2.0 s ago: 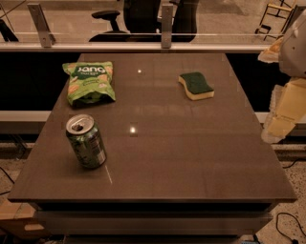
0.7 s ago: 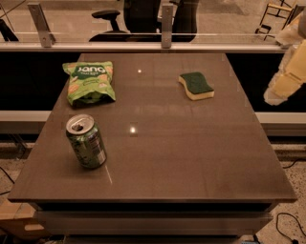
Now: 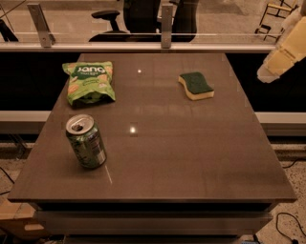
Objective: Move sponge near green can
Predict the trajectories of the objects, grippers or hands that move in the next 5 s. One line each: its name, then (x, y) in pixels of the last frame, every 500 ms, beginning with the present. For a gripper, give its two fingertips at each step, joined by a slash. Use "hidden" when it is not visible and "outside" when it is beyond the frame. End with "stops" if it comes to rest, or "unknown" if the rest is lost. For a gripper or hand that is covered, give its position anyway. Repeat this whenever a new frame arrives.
robot gripper: (262, 79)/(284, 25) (248, 69)/(287, 22) (227, 54)/(286, 21) (209, 47)/(279, 25) (192, 40)/(272, 29) (188, 41)/(262, 31) (185, 45)/(253, 36) (183, 54)/(246, 46) (180, 63)/(239, 55) (176, 67)/(233, 59) (171, 71)/(227, 64)

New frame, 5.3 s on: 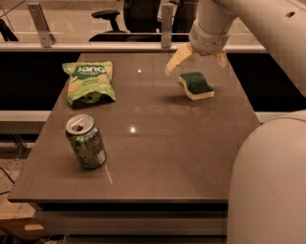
green and yellow sponge: (196, 86) (196, 86) (196, 86) (196, 86) (196, 86) (200, 83) (197, 86) (197, 86) (196, 86) (199, 84) (204, 78)
robot gripper: (168, 73)/(223, 66) (173, 70)/(229, 61) (177, 70)/(231, 60) (174, 79)/(220, 69) (171, 88)/(209, 77) (163, 91)/(213, 78) (161, 91)/(214, 80) (169, 91)/(210, 81) (176, 90)/(206, 82) (182, 85)/(209, 78) (189, 78)/(214, 72)

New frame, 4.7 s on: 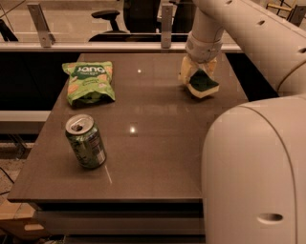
green and yellow sponge: (200, 83) (206, 76) (213, 71) (220, 70) (226, 74) (232, 79) (233, 87) (224, 97) (212, 106) (199, 113) (191, 119)
robot gripper: (184, 83)/(209, 77) (191, 76)/(216, 70) (197, 72)/(222, 66) (202, 72)/(226, 65) (207, 77)/(229, 67) (213, 82)/(232, 70) (215, 93)/(230, 76) (208, 103)/(220, 85) (199, 113)/(208, 92) (188, 119)/(195, 99) (180, 126)/(186, 104)

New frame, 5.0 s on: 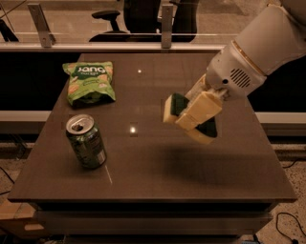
green and yellow sponge: (191, 119) (181, 126) (174, 131) (167, 135) (161, 138) (155, 142) (150, 144) (147, 145) (146, 146) (145, 146) (143, 148)
robot gripper: (180, 126)/(186, 104) (170, 133)/(177, 111) (162, 138)/(169, 116) (155, 142)/(163, 119) (150, 147)/(157, 123) (144, 151)/(152, 127) (139, 154)/(146, 130) (136, 155)/(144, 131) (135, 155)/(143, 131) (133, 156)/(142, 130) (131, 159)/(142, 129)

